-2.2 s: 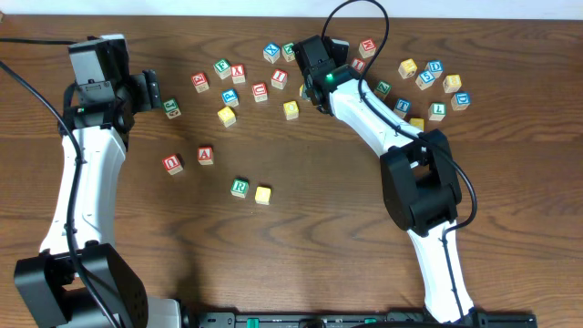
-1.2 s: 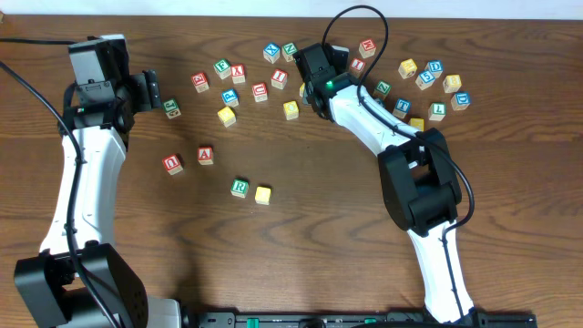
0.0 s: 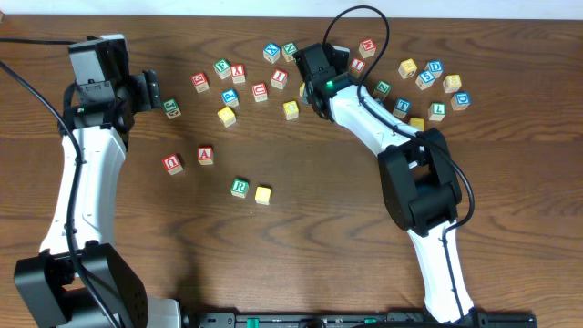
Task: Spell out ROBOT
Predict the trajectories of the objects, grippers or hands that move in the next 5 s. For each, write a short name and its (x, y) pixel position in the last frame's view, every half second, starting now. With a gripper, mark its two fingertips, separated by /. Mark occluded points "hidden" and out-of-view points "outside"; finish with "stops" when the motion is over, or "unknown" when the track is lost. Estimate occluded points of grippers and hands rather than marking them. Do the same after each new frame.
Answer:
robot's right gripper: (321, 87)/(340, 91) (332, 88)/(351, 94) (329, 88)/(354, 94) (321, 90)/(359, 96) (319, 86)/(357, 92) (313, 78)/(354, 79) (329, 95)/(371, 87) (317, 95)/(358, 91) (316, 97)/(355, 96) (311, 86)/(350, 86) (318, 85)/(357, 86)

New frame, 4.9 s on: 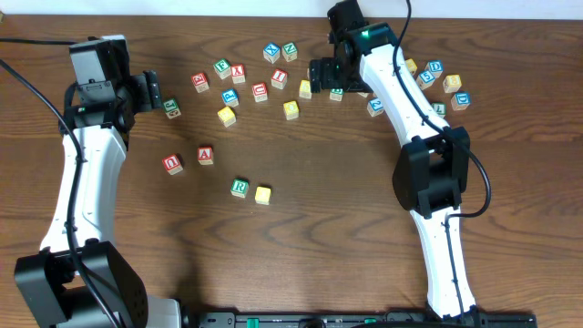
robot's right gripper: (316, 85)/(355, 86) (321, 83)/(360, 85) (316, 85)/(355, 87) (315, 91)/(353, 94) (321, 91)/(349, 93) (323, 90)/(347, 91) (325, 87)/(347, 89) (329, 87)/(346, 88) (331, 87)/(344, 88) stops

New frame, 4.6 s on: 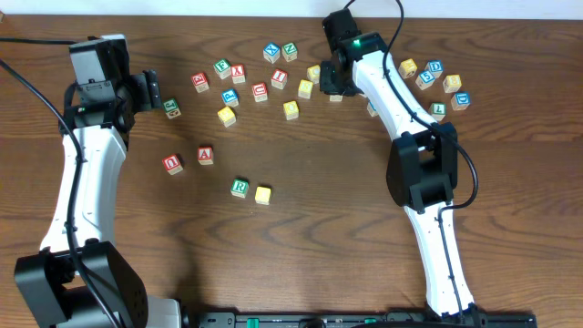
green letter B block: (336, 93) (337, 85) (337, 77) hidden hidden hidden hidden hidden hidden hidden hidden
robot's right gripper: (334, 87)/(341, 88) (334, 87)/(341, 88) (334, 79)/(341, 79) (331, 62)/(338, 61) (298, 67)/(305, 66) (303, 66)/(310, 64) (319, 75)/(326, 74) (322, 60)/(330, 60) (326, 100)/(335, 100) (303, 155)/(310, 155) (294, 155)/(302, 155)

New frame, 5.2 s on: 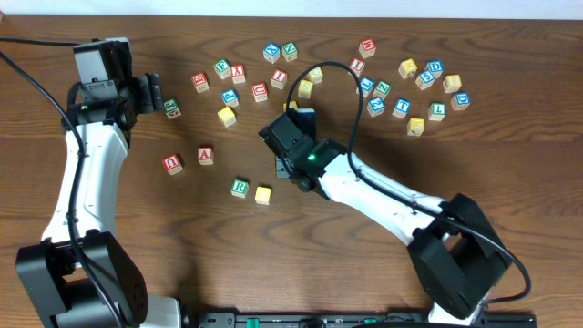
robot's right gripper: (293, 156)/(301, 156) (294, 152)/(301, 152) (301, 166)/(308, 166) (284, 181)/(292, 181) (282, 184)/(290, 184) (282, 184)/(290, 184) (284, 186)/(291, 186) (284, 186)/(291, 186) (284, 187)/(293, 188) (275, 186)/(302, 189) (270, 184)/(303, 187)

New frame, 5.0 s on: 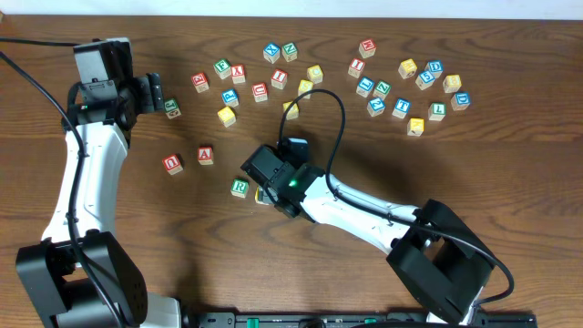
robot's right gripper: (270, 184)/(303, 187) (260, 146)/(300, 146) (287, 80)/(333, 81) (313, 71)/(357, 73) (305, 101)/(341, 96) (295, 87)/(334, 77) (292, 79)/(329, 69) (271, 102)/(303, 91) (268, 103)/(299, 91) (273, 112)/(300, 102) (280, 105)/(304, 97)

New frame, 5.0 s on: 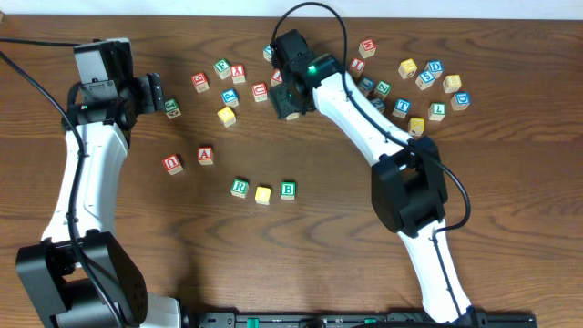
robot's right gripper: (280, 105)/(304, 97) (283, 104)/(305, 97) (277, 105)/(299, 98) (279, 114)/(297, 107) (280, 113)/(295, 107) (282, 112)/(293, 108) (284, 111)/(291, 109) (284, 110)/(290, 108) (284, 107)/(289, 105) (286, 83)/(291, 81) (281, 87)/(287, 84)

